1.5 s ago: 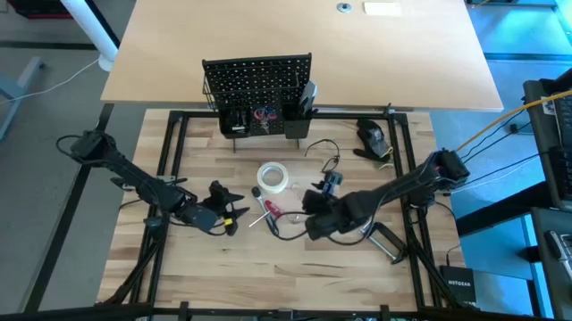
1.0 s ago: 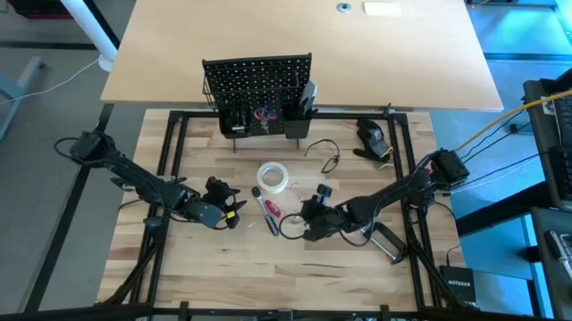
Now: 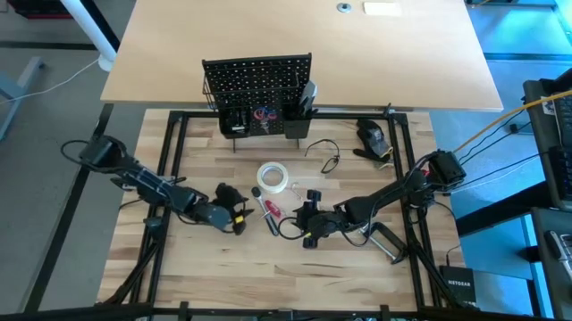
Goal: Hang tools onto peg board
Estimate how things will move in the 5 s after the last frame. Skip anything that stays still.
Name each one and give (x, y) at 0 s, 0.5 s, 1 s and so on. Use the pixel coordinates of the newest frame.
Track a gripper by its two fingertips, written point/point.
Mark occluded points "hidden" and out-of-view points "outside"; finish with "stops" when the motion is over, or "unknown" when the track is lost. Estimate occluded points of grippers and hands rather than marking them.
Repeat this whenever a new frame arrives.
ratchet wrench with black handle: (265, 211) (266, 208) (266, 205) (266, 202) (269, 200) (272, 199) (266, 199) (246, 200) (241, 198) (243, 198) (249, 200)
white tape roll: (273, 177) (274, 176) (275, 175) (276, 174) (279, 173) (281, 172) stops
small red cutter: (273, 210) (275, 207) (277, 204) (278, 202) (280, 200) stops
robot's left gripper: (249, 201)/(254, 211) (250, 192)/(257, 199) (249, 185)/(257, 192) (257, 193)/(264, 200) (263, 191)/(270, 198) (263, 184)/(271, 191) (261, 189)/(267, 197) (237, 188)/(245, 195) (239, 192)/(246, 200) (242, 197)/(244, 200) (249, 199)/(250, 200)

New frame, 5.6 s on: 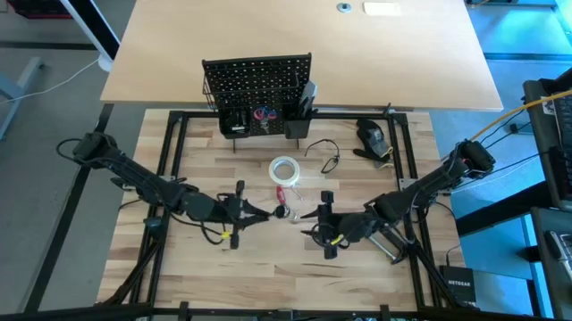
ratchet wrench with black handle: (268, 215) (269, 195) (269, 198) (270, 199) (271, 201) (273, 203) (288, 173) (313, 122) (312, 105) (307, 103) (303, 106)
robot's left gripper: (269, 215)/(269, 218) (272, 197)/(272, 200) (270, 201)/(270, 204) (270, 203)/(270, 205) (272, 202)/(271, 205) (272, 201)/(271, 207) (263, 192)/(262, 204) (253, 178)/(255, 188) stops
robot's right gripper: (301, 231)/(301, 219) (298, 225)/(298, 211) (296, 197)/(301, 183) (278, 205)/(278, 190) (263, 211)/(263, 197) (263, 208)/(263, 203) (286, 179)/(287, 175) (304, 112)/(306, 109) (306, 96)/(309, 93) (300, 95)/(302, 93) (296, 99)/(298, 97)

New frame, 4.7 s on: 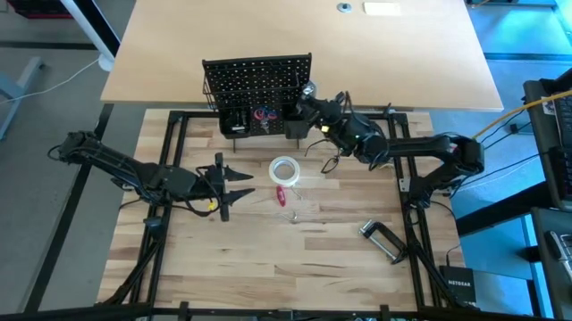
ratchet wrench with black handle: (305, 103) (301, 108) (302, 111) (303, 115) (302, 117) (302, 118) (302, 118) (302, 118) (302, 116) (302, 114) (301, 112)
robot's right gripper: (299, 94)/(301, 92) (296, 100)/(299, 98) (295, 103)/(299, 100) (291, 104)/(302, 97) (289, 108)/(301, 98) (308, 131)/(319, 118) (303, 121)/(313, 111) (294, 119)/(301, 109) (299, 111)/(301, 109) (306, 96)/(309, 94) (298, 102)/(300, 100)

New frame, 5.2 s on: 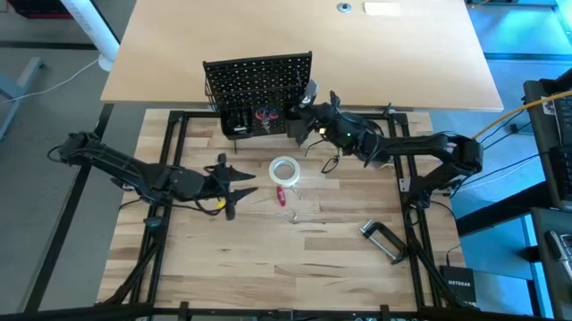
robot's left gripper: (255, 178)/(257, 188) (256, 177)/(258, 187) (256, 177)/(258, 187) (256, 177)/(258, 187) (256, 177)/(258, 187) (256, 176)/(258, 186) (255, 178)/(257, 188) (263, 182)/(266, 191) (275, 175)/(275, 184) (276, 171)/(274, 179) (279, 172)/(278, 182)
robot's right gripper: (297, 103)/(299, 101) (295, 106)/(299, 102) (298, 107)/(309, 98) (310, 114)/(318, 105) (306, 109)/(307, 109) (307, 110)/(307, 109) (313, 157)/(313, 156) (319, 198)/(319, 197) (325, 203)/(325, 203) (325, 205)/(325, 205) (323, 212)/(324, 211)

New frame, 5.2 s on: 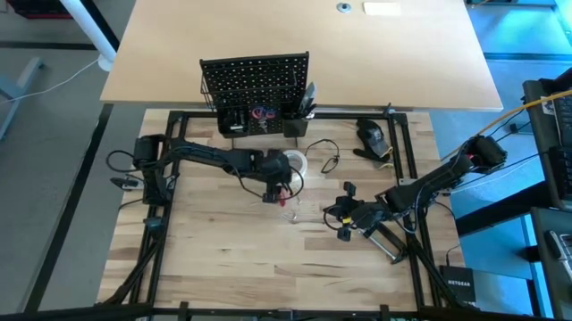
white tape roll: (292, 165) (278, 171) (263, 176) (248, 182) (242, 165) (236, 148) (234, 137) (245, 155) (256, 173) (258, 189) (254, 203)
robot's left gripper: (284, 173)/(283, 184) (287, 172)/(286, 183) (287, 176)/(287, 180) (254, 189)/(254, 193) (244, 163)/(244, 166) (238, 144)/(239, 147) (235, 138)/(237, 141) (245, 150)/(246, 153) (263, 183)/(264, 186) (266, 190)/(266, 193) (259, 219)/(259, 223)
robot's right gripper: (323, 211)/(324, 211) (324, 211)/(324, 211) (324, 211)/(324, 210) (323, 210)/(323, 209) (323, 207)/(323, 207) (323, 208)/(323, 207) (322, 208)/(322, 207) (322, 208)/(322, 207) (313, 206)/(314, 202) (276, 199)/(282, 184) (283, 211)/(286, 198)

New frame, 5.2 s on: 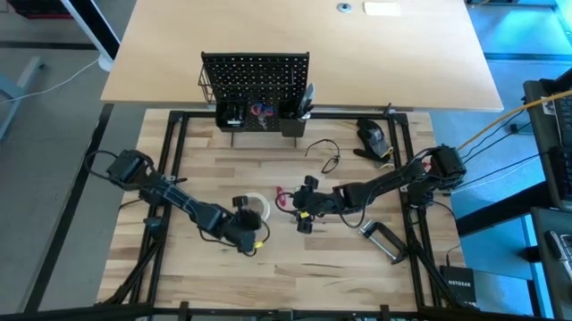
white tape roll: (253, 209) (246, 211) (244, 213) (248, 212) (247, 212) (245, 197) (239, 167) (234, 150) (231, 143) (230, 138) (230, 134)
robot's left gripper: (256, 221)/(256, 225) (242, 216)/(246, 227) (219, 206)/(229, 212) (228, 208)/(237, 212) (231, 207)/(240, 211) (235, 200)/(238, 202) (229, 153)/(233, 155) (215, 143)/(219, 143) (213, 139)/(217, 138) (217, 135)/(221, 135) (219, 131)/(223, 131)

